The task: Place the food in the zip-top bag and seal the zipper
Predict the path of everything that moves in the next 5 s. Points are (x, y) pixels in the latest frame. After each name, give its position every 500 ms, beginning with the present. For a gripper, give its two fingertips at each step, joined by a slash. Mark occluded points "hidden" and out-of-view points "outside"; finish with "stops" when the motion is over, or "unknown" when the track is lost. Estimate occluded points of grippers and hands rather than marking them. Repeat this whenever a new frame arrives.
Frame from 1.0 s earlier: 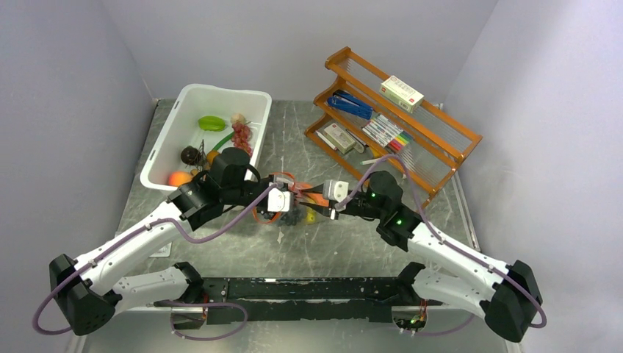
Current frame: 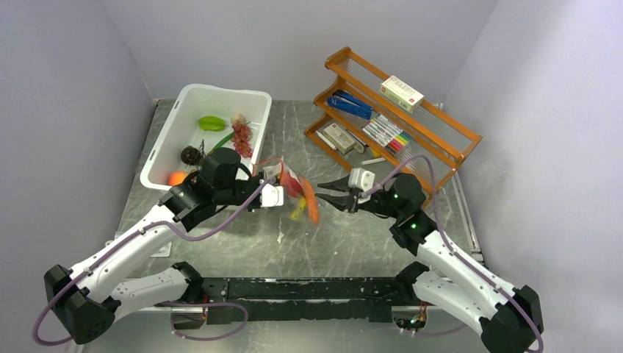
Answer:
clear zip-top bag with orange zipper and toy food: (291, 192) (292, 191) (290, 190) (289, 190) (294, 192) (302, 202) (306, 202) (309, 200) stops
robot's left gripper: (284, 191)/(284, 194) (288, 193)/(288, 196) (289, 192)/(289, 196) (290, 191)/(290, 195) (291, 191)/(291, 194) (294, 184)/(294, 187) (287, 183)/(287, 186) (275, 183)/(275, 186) (265, 188)/(266, 191) (261, 187)/(262, 190) (260, 176)/(261, 179)
robot's right gripper: (315, 194)/(317, 185) (292, 214)/(299, 180) (293, 198)/(294, 191) (289, 194)/(290, 191) (298, 191)/(299, 190) (325, 180)/(326, 179) (336, 178)/(337, 176) (344, 174)/(344, 172) (351, 173)/(352, 172) (350, 176)/(351, 175) (343, 165)/(344, 164)

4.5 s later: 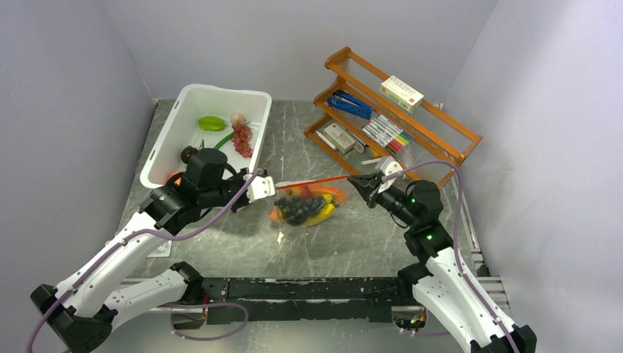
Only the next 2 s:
clear zip-top bag with orange zipper and toy food: (309, 201) (309, 196) (309, 192) (309, 202) (309, 222)
robot's left gripper: (261, 187)/(261, 190) (262, 169)/(263, 172) (268, 177)/(268, 180) (272, 206)/(272, 212) (271, 183)/(275, 217)
robot's right gripper: (350, 176)/(351, 175) (342, 159)/(343, 158) (341, 164)/(342, 162) (348, 184)/(351, 180) (348, 190)/(371, 167)

